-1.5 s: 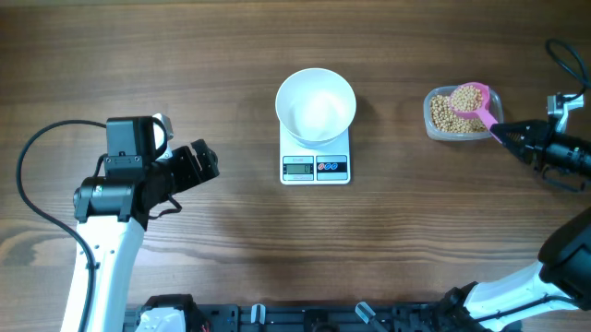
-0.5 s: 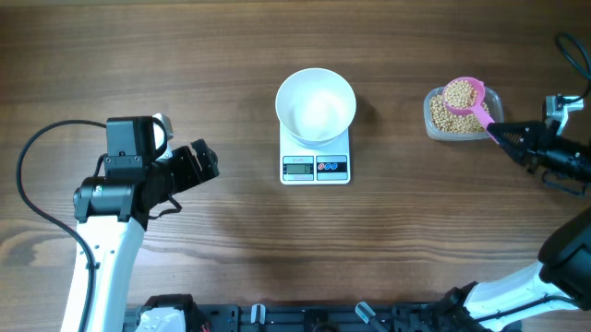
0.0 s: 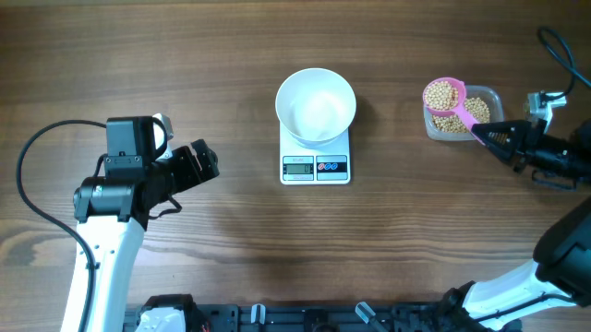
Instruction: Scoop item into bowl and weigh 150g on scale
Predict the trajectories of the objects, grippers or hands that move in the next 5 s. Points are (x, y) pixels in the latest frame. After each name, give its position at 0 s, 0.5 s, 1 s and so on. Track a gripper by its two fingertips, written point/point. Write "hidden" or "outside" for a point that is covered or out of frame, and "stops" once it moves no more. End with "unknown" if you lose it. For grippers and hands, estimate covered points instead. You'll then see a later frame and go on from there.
pink measuring scoop: (448, 101) (406, 91) (364, 82) (351, 79) (345, 78) (334, 81) (328, 83) (326, 81) (323, 76) (452, 57) (485, 82)
robot's right gripper: (472, 128)/(472, 129) (428, 117)/(428, 118) (390, 107)/(390, 108) (377, 94)/(377, 95) (361, 98)/(361, 98) (351, 103)/(351, 103) (345, 106)/(345, 106) (345, 107)/(345, 106) (342, 103)/(343, 103) (465, 91)/(465, 91) (490, 108)/(490, 108)

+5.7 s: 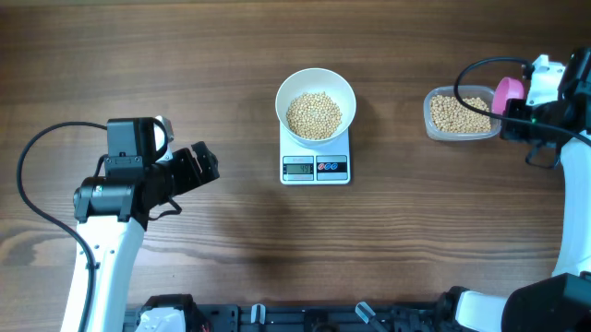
pink measuring scoop: (509, 99) (508, 99) (505, 99) (501, 99) (500, 98) (500, 97) (503, 97) (491, 95) (484, 100) (476, 105) (469, 107)
robot's left gripper: (173, 178)/(215, 160) (173, 178)/(215, 160) (173, 178)/(215, 160) (174, 179)/(215, 161) (201, 185)/(239, 174) (208, 192)/(245, 183) (216, 190)/(252, 185) (218, 190)/(253, 187) stops
robot's right gripper: (512, 121)/(512, 121) (511, 122)/(512, 123) (508, 122)/(508, 122) (505, 122)/(505, 122) (503, 121)/(504, 121) (504, 120)/(504, 120) (508, 120)/(508, 120) (498, 119)/(499, 119) (487, 124)/(487, 124) stops

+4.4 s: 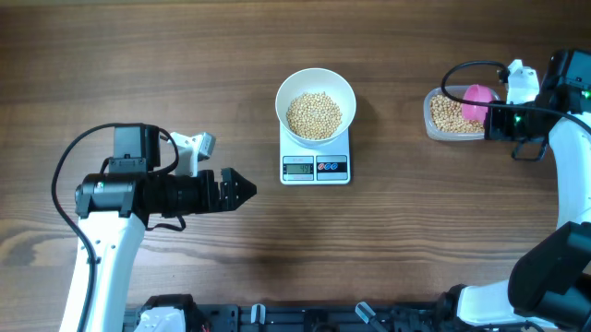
pink measuring scoop: (477, 104) (470, 107) (464, 109) (460, 110) (459, 112) (457, 111) (472, 113) (467, 114) (461, 105) (402, 95) (373, 90)
robot's right gripper: (487, 124)/(488, 124) (491, 126)/(491, 126) (466, 127)/(466, 127) (455, 131)/(456, 131) (470, 129)/(470, 129) (471, 129)/(472, 129) (488, 131)/(488, 132) (487, 137)/(487, 137) (482, 130)/(482, 130) (431, 120)/(431, 120) (395, 89)/(395, 89)

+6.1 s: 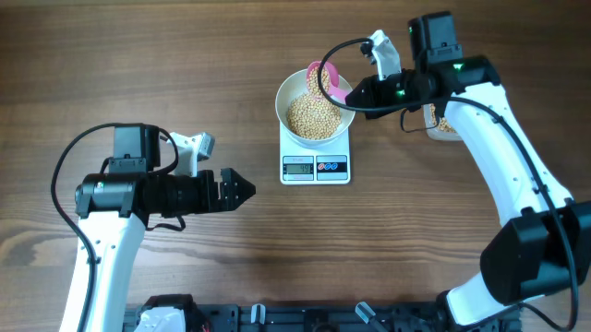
pink measuring scoop: (326, 82) hidden hidden hidden (424, 67) (469, 89) (487, 107) (468, 114) (460, 113) (464, 113) (468, 113)
robot's right gripper: (350, 99)/(351, 99) (350, 101)/(350, 100) (347, 105)/(347, 105) (341, 103)/(342, 103) (446, 93)/(447, 93) (507, 117)/(507, 117) (489, 122)/(490, 122) (476, 137)/(476, 137) (462, 134)/(462, 135) (482, 134)/(482, 134) (478, 135)/(479, 135)

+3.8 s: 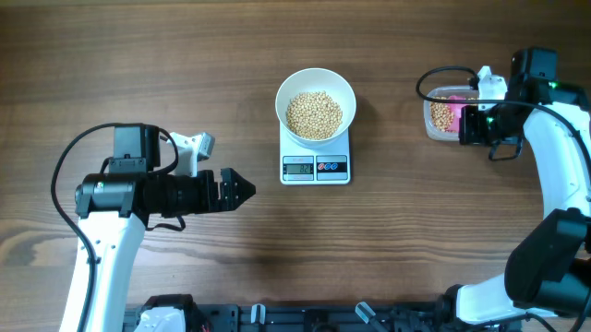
pink measuring scoop: (459, 113) (463, 113) (466, 113) (470, 113) (468, 114) (466, 115) (464, 116) (460, 110) (458, 106) (440, 94) (393, 72)
robot's right gripper: (462, 134)/(462, 134) (480, 133)/(480, 133) (480, 135)/(480, 135) (467, 142)/(467, 142) (446, 140)/(447, 140) (456, 137)/(457, 137) (470, 141)/(470, 141) (466, 136)/(467, 136) (466, 134)/(466, 134) (464, 123)/(464, 123) (416, 108)/(416, 108)

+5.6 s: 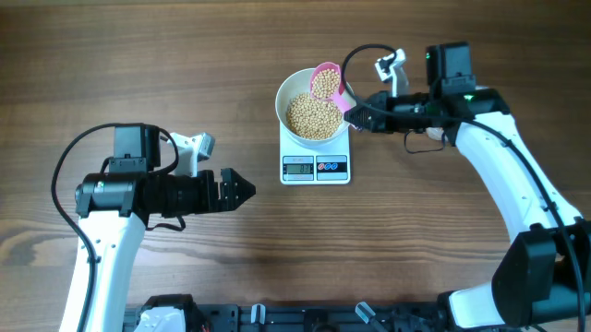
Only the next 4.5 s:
pink measuring scoop: (330, 86) (328, 84) (324, 88) (327, 90) (323, 94) (372, 74) (467, 56) (519, 86) (540, 98) (538, 95)
robot's left gripper: (219, 194)/(254, 190) (219, 194)/(254, 190) (219, 194)/(254, 190) (219, 194)/(254, 190) (219, 194)/(254, 190) (219, 194)/(254, 190) (219, 194)/(254, 190) (219, 194)/(254, 190) (219, 194)/(254, 190) (218, 179)/(253, 177)
robot's right gripper: (348, 116)/(348, 116) (348, 113)/(348, 113) (340, 120)/(340, 120) (353, 121)/(353, 121) (354, 120)/(355, 120) (354, 109)/(354, 109) (498, 98)/(499, 98) (534, 133)/(535, 133) (528, 129)/(528, 129) (527, 126)/(527, 127)

